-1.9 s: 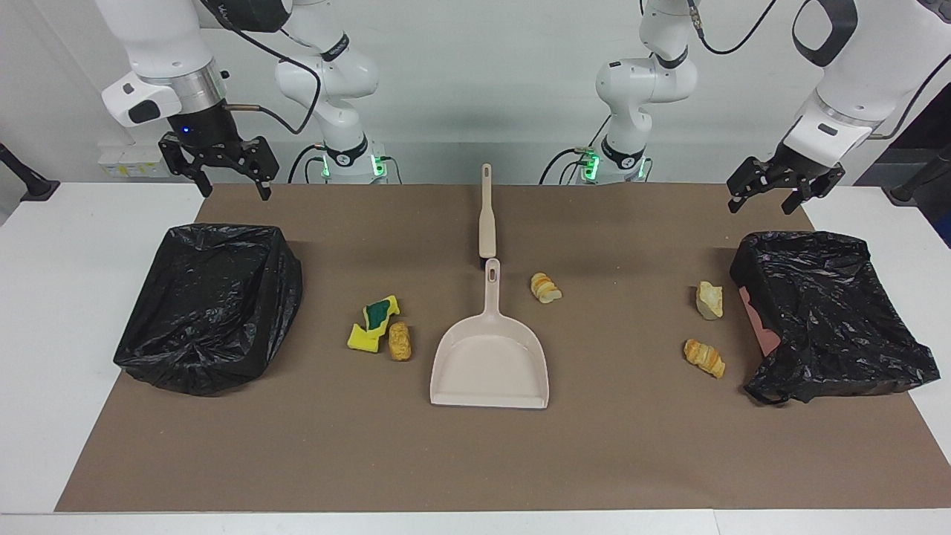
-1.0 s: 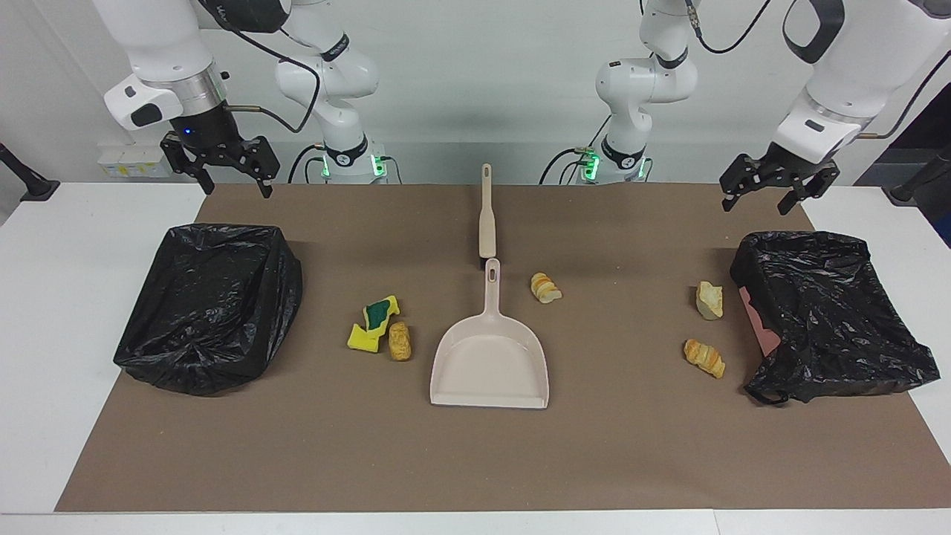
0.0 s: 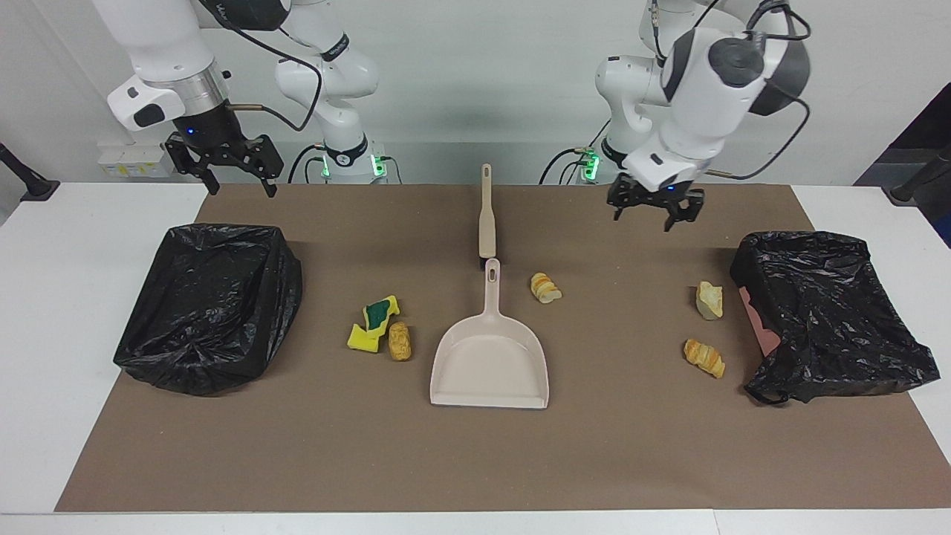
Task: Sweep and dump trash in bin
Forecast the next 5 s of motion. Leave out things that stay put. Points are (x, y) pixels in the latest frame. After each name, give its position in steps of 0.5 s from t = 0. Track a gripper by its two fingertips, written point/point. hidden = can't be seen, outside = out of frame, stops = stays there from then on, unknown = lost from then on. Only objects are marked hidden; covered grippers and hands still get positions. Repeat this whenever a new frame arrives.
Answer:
beige hand brush: (487, 217) (487, 217) (487, 217) (487, 217) (487, 217) (482, 222) (518, 234) (600, 254) (678, 263) (730, 265) (737, 275)
short croissant piece: (545, 287) (545, 287) (545, 287) (545, 287) (545, 287) (545, 287) (554, 292) (563, 298) stops
robot's left gripper: (579, 213)/(624, 223) (507, 204)/(546, 211) (479, 196)/(515, 202) (473, 192)/(506, 199) (472, 192)/(499, 198) (483, 198)/(492, 200) (515, 203)/(526, 203) (581, 220)/(591, 218) (656, 235)/(667, 232) (713, 242)/(722, 239) (693, 256)/(704, 254)
robot's right gripper: (218, 191)/(271, 194) (218, 191)/(271, 194) (218, 191)/(271, 194) (218, 191)/(271, 194) (218, 191)/(271, 194) (218, 191)/(271, 194) (218, 191)/(271, 194) (218, 191)/(271, 194) (256, 192)/(310, 191) (390, 242)/(437, 240) (464, 277)/(506, 273)

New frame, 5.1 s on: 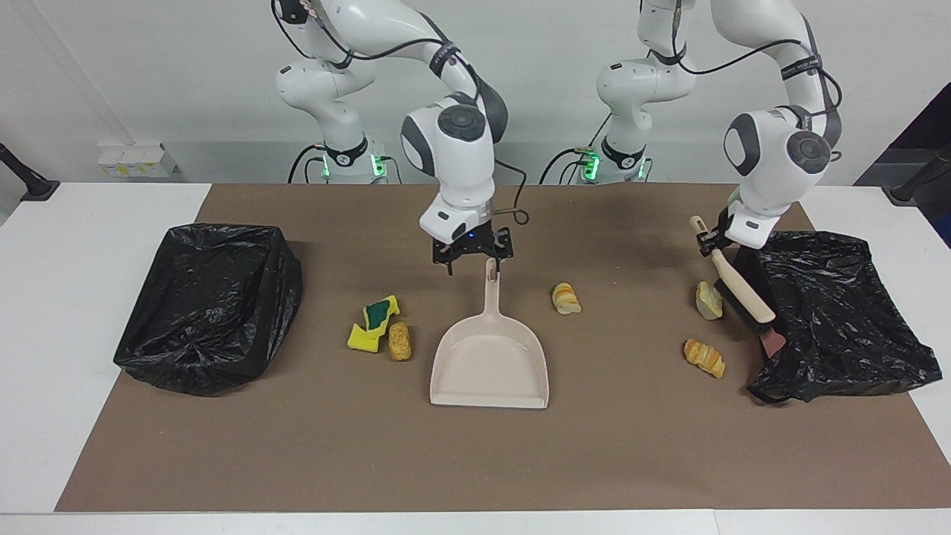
beige hand brush: (736, 278) (668, 286) (711, 275) (727, 268) (698, 274) (654, 279) (684, 298) (735, 323) (675, 312) (620, 294) (596, 289)
beige dustpan: (490, 352) (491, 352) (497, 356) (498, 345) (483, 311) (480, 291) (493, 290) (506, 293) stops
pale bread chunk: (709, 300) (707, 300) (707, 300) (707, 300) (688, 301) (643, 304) (626, 305) (626, 305) (622, 302) (594, 287) (573, 284)
striped golden croissant: (704, 357) (704, 357) (704, 357) (704, 357) (704, 357) (704, 357) (704, 357) (696, 353) (652, 331) (597, 314) (568, 307)
robot's left gripper: (676, 257)/(687, 255) (629, 256)/(640, 256) (695, 245)/(706, 243) (708, 239)/(719, 236) (676, 247)/(687, 246) (628, 250)/(639, 250) (688, 268)/(701, 267) (728, 299)/(741, 299) (672, 279)/(684, 281) (596, 260)/(606, 261) (541, 255)/(551, 256)
robot's right gripper: (473, 278)/(514, 274) (470, 283)/(509, 279) (482, 286)/(496, 284) (449, 287)/(463, 281) (416, 265)/(424, 253) (425, 257)/(430, 246) (439, 259)/(445, 248) (445, 261)/(451, 250) stops

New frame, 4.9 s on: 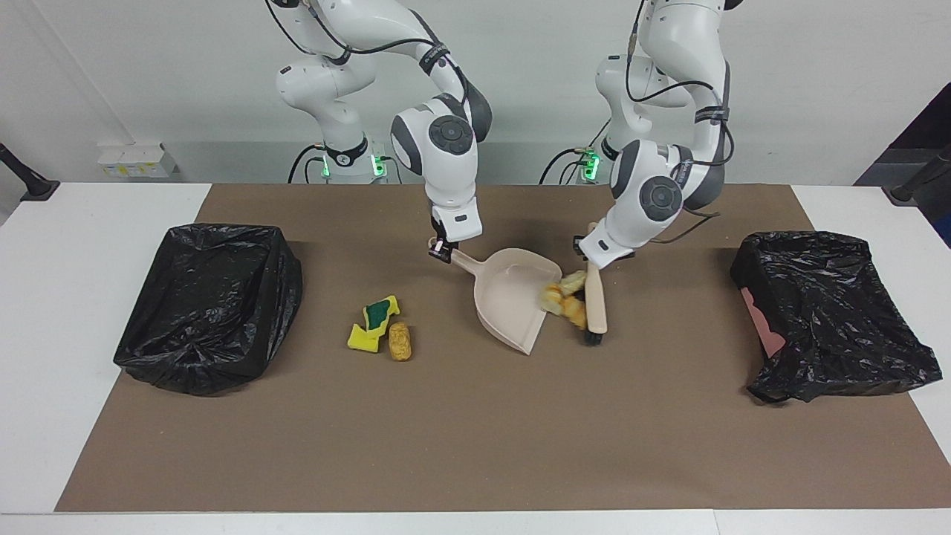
beige hand brush: (594, 290) (603, 284) (613, 278) (635, 272) (593, 267) (549, 266) (596, 278) (569, 266) (548, 258) (551, 267) (562, 285)
beige dustpan: (510, 294) (510, 294) (510, 294) (510, 294) (510, 294) (510, 294) (510, 296) (481, 305) (464, 304) (457, 301) (448, 302)
short croissant piece: (553, 300) (531, 307) (509, 314) (504, 312) (503, 312) (496, 314) (496, 315) (465, 324) (448, 326) (443, 325) (434, 327)
pale bread chunk: (572, 282) (577, 290) (581, 297) (580, 290) (573, 293) (526, 300) (529, 304) (498, 319) (481, 321) (475, 318) (466, 321)
striped golden croissant: (574, 309) (543, 297) (514, 285) (514, 285) (514, 285) (510, 284) (508, 284) (480, 292) (465, 292) (461, 291) (452, 293)
robot's left gripper: (547, 256)/(557, 257) (549, 254)/(559, 254) (601, 247)/(612, 246) (613, 242)/(623, 240) (546, 234)/(556, 234) (535, 237)/(545, 237) (591, 248)/(601, 247) (555, 234)/(566, 232) (522, 226)/(532, 225) (548, 246)/(558, 244) (553, 262)/(563, 261)
robot's right gripper: (447, 261)/(454, 251) (447, 261)/(454, 251) (447, 261)/(454, 251) (447, 261)/(454, 251) (448, 261)/(454, 251) (447, 261)/(454, 251) (445, 261)/(452, 251) (417, 260)/(426, 250) (404, 257)/(412, 246) (400, 257)/(408, 246) (389, 254)/(398, 244)

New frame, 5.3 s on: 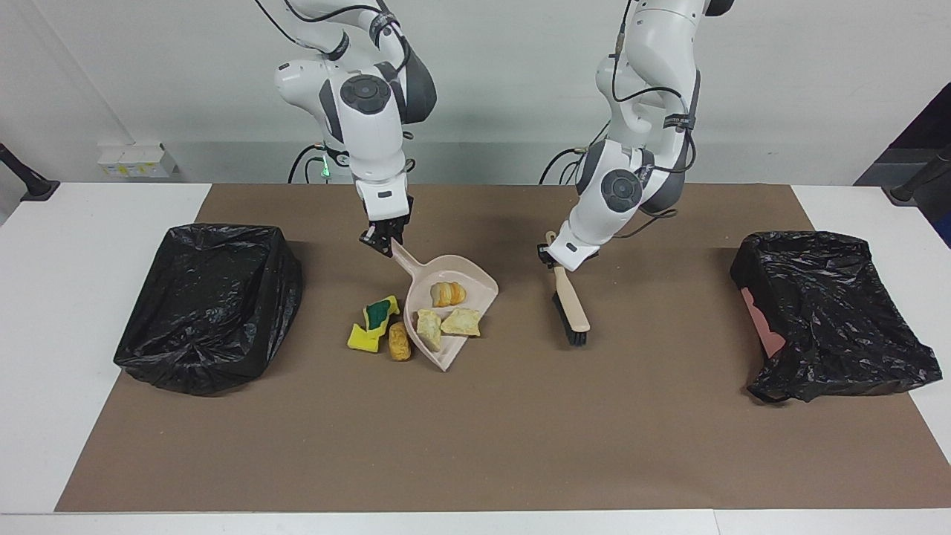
beige hand brush: (568, 296) (565, 297) (560, 298) (548, 298) (527, 290) (523, 285) (540, 281) (564, 273) (562, 267) (540, 245) (522, 226)
beige dustpan: (443, 303) (452, 298) (465, 295) (471, 293) (471, 293) (468, 291) (439, 283) (365, 265) (324, 256) (223, 254) (140, 250)
short croissant piece: (429, 328) (435, 322) (448, 318) (455, 315) (455, 315) (453, 312) (423, 300) (343, 282) (301, 272) (250, 267) (224, 263)
pale bread chunk: (461, 322) (468, 315) (481, 309) (487, 305) (487, 305) (484, 303) (452, 293) (377, 274) (336, 265) (264, 287) (207, 306)
striped golden croissant: (447, 294) (458, 288) (472, 286) (478, 285) (478, 285) (477, 282) (451, 269) (380, 248) (342, 238) (281, 264) (235, 286)
robot's left gripper: (550, 267)/(561, 267) (549, 271)/(560, 271) (556, 272)/(567, 272) (538, 263)/(549, 264) (504, 246)/(514, 247) (498, 245)/(508, 246) (527, 246)/(538, 245) (550, 241)/(561, 239) (531, 210)/(542, 210) (506, 199)/(516, 199) (508, 200)/(522, 198)
robot's right gripper: (389, 255)/(398, 245) (408, 251)/(417, 241) (410, 257)/(423, 242) (411, 268)/(430, 242) (423, 267)/(432, 253) (418, 266)/(425, 256) (396, 261)/(403, 252) (307, 232)/(317, 222) (164, 211)/(178, 201) (71, 218)/(82, 206) (68, 230)/(73, 215)

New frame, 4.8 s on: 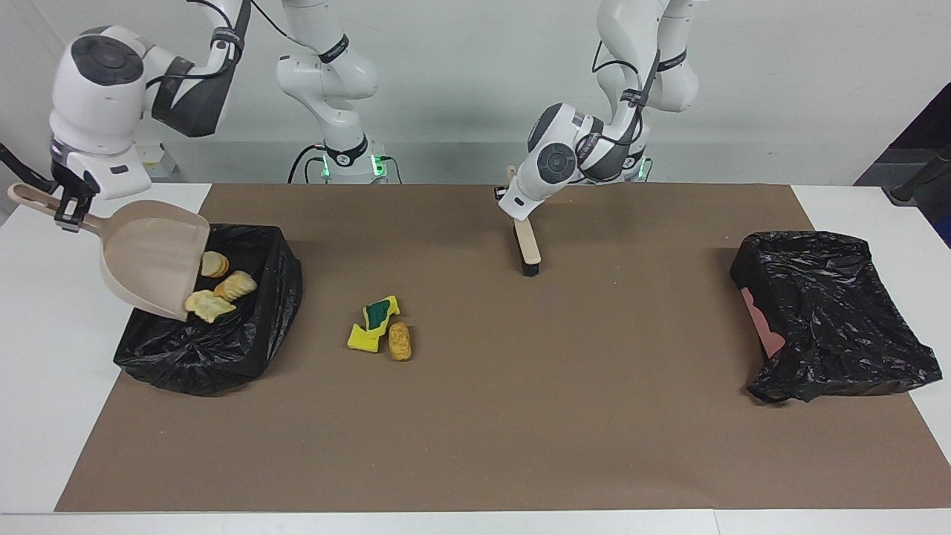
beige dustpan: (144, 253) (136, 244) (172, 216) (261, 239) (335, 273) (414, 304) (493, 339) (527, 367) stops
short croissant piece: (212, 263) (243, 262) (241, 263) hidden (241, 263) stops
robot's left gripper: (510, 200)/(519, 199) (505, 208)/(536, 204) (547, 236)/(585, 231) (625, 256)/(665, 251) (707, 258)/(754, 257) (746, 243)/(798, 241) (740, 236)/(791, 234) (745, 219)/(797, 217) (745, 210)/(797, 209) (732, 206)/(782, 207) (689, 229)/(738, 235)
robot's right gripper: (72, 228)/(79, 214) (59, 221)/(64, 207) (111, 169)/(123, 158) (201, 184)/(217, 176) (295, 213)/(312, 207) (386, 245)/(402, 242) (469, 284)/(484, 280) (503, 317)/(518, 314) (500, 318)/(527, 311) (494, 269)/(536, 258) (509, 205)/(545, 197)

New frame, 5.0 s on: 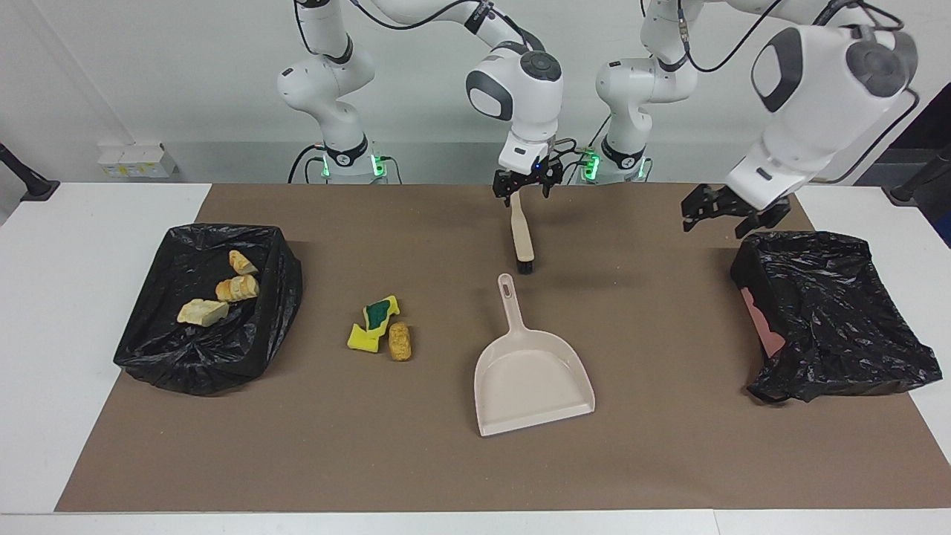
beige hand brush: (520, 224) (520, 224) (520, 224) (516, 224) (494, 226) (417, 255) (381, 273) (369, 278) (355, 288) (343, 292) (340, 293)
beige dustpan: (530, 372) (530, 372) (530, 372) (530, 372) (531, 372) (539, 384) (542, 389) (529, 372) (489, 323) stops
robot's left gripper: (691, 228)/(739, 234) (619, 265)/(666, 270) (541, 300)/(583, 296) (497, 313)/(536, 303) (507, 319)/(527, 314) (529, 326)/(544, 326) (569, 326)/(582, 333) (571, 312)/(579, 324) (541, 293)/(546, 306) (536, 288)/(542, 299) (536, 285)/(541, 297)
robot's right gripper: (509, 206)/(545, 197) (499, 203)/(532, 195) (502, 201)/(524, 195) (506, 198)/(515, 196) (481, 194)/(490, 192) (408, 214)/(418, 212) (361, 237)/(372, 236) (345, 240)/(357, 240) (341, 246)/(353, 245) (333, 248)/(345, 248) (315, 268)/(326, 268)

